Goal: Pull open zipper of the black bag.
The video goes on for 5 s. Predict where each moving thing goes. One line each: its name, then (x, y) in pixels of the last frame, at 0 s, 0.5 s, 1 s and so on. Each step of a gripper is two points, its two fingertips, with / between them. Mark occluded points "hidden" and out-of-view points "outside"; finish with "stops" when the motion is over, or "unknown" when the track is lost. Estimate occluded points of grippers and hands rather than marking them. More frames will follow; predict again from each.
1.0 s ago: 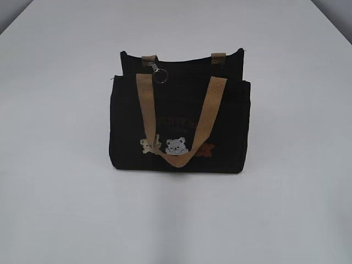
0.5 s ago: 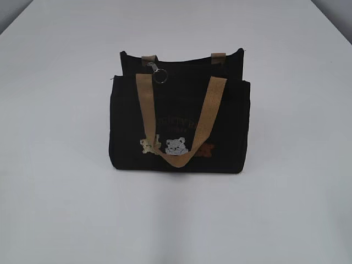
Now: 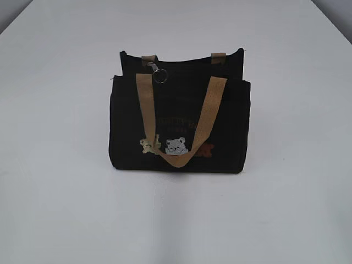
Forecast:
black tote bag with tan straps: (179, 114) (179, 114) (179, 114) (180, 115) (180, 115) (180, 115) (180, 115) (186, 116) (193, 116) (192, 116) (190, 116)
robot's left gripper: outside outside (81, 87)/(92, 97) (121, 97)/(130, 111) (136, 104)/(137, 107) (136, 104)/(138, 107) (136, 104)/(137, 107) (139, 104)/(140, 106) (143, 104)/(144, 106) (101, 107)/(115, 111) outside/(7, 135)
robot's right gripper: outside outside outside outside (270, 85)/(285, 72) (171, 83)/(175, 64) (161, 77)/(163, 69) (200, 68)/(200, 68) (253, 73)/(256, 73) (290, 85)/(315, 85) outside

